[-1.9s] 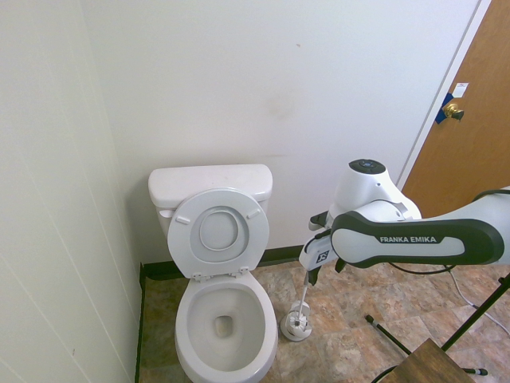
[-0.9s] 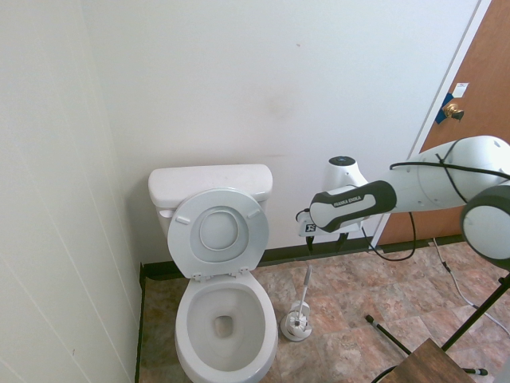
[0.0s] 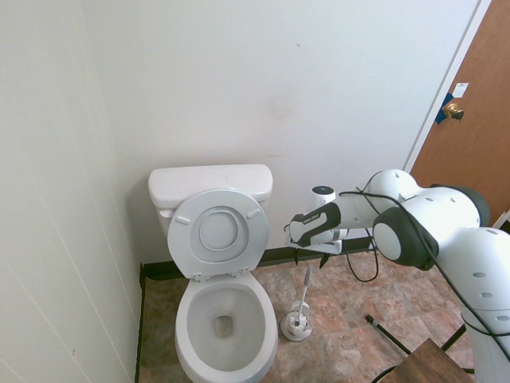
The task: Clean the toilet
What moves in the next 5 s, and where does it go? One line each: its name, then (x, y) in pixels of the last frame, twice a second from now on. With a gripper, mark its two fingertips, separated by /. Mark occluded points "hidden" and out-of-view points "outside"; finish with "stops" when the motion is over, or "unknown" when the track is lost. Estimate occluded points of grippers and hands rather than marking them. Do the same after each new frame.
white toilet brush: (301, 305) (301, 305) (301, 305) (301, 305) (301, 305) (299, 304) (298, 303) (301, 305) (306, 308) (310, 311) (316, 301)
robot gripper: (296, 265)/(320, 269) (296, 267)/(317, 272) (296, 269)/(316, 274) (296, 274)/(317, 280) (299, 277)/(312, 280) (299, 281)/(304, 282) (298, 281)/(303, 282) (303, 286)/(308, 286) (310, 292)/(315, 293) (317, 299)/(322, 300) (326, 287)/(330, 289)

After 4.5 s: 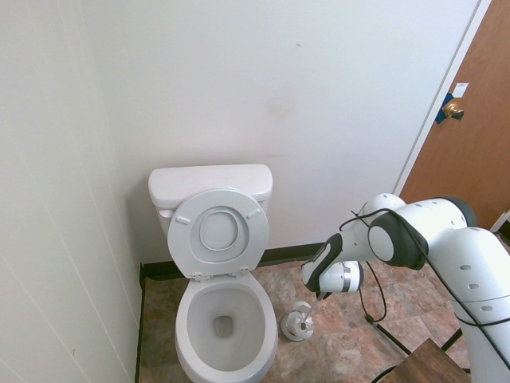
white toilet brush: (311, 311) (316, 300) (322, 289) (324, 281) (318, 280) (270, 283) (237, 286) (218, 295) (212, 302) (207, 307) (207, 309)
robot gripper: (318, 299)/(323, 300) (326, 286)/(331, 288) (335, 273)/(339, 275) (337, 263)/(341, 266) (328, 259)/(332, 260) (276, 261)/(282, 262) (233, 267)/(239, 266) (213, 278)/(219, 277) (206, 287)/(212, 286) (199, 292)/(205, 291) (198, 293)/(204, 292)

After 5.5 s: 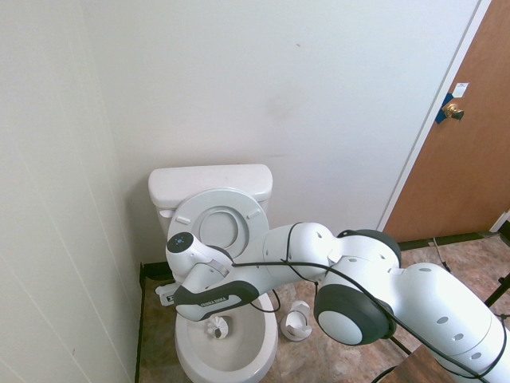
white toilet brush: (212, 318) (218, 315) (227, 305) (221, 304) (209, 318) (228, 312) (261, 287) (290, 273) (304, 280) (311, 289) (309, 298)
robot gripper: (203, 306)/(209, 305) (213, 304)/(219, 303) (225, 293)/(231, 293) (220, 291)/(225, 290) (203, 309)/(209, 308) (227, 300)/(233, 299) (267, 268)/(273, 269) (298, 253)/(303, 255) (308, 261)/(314, 262) (313, 269)/(319, 270) (312, 278)/(317, 279)

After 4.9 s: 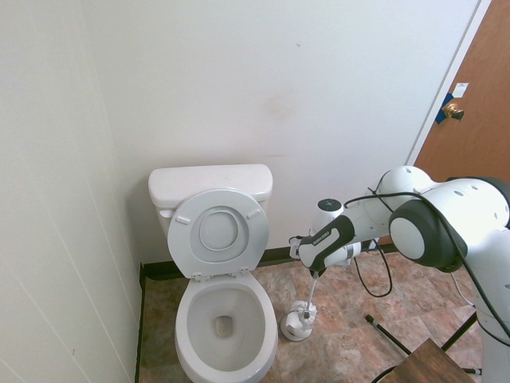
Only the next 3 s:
white toilet brush: (310, 298) (305, 301) (304, 302) (303, 303) (301, 304) stops
robot gripper: (312, 278)/(318, 278) (306, 281)/(311, 282) (305, 281)/(310, 283) (304, 282)/(308, 283) (301, 281)/(309, 283) (299, 278)/(314, 281) (298, 276)/(318, 280)

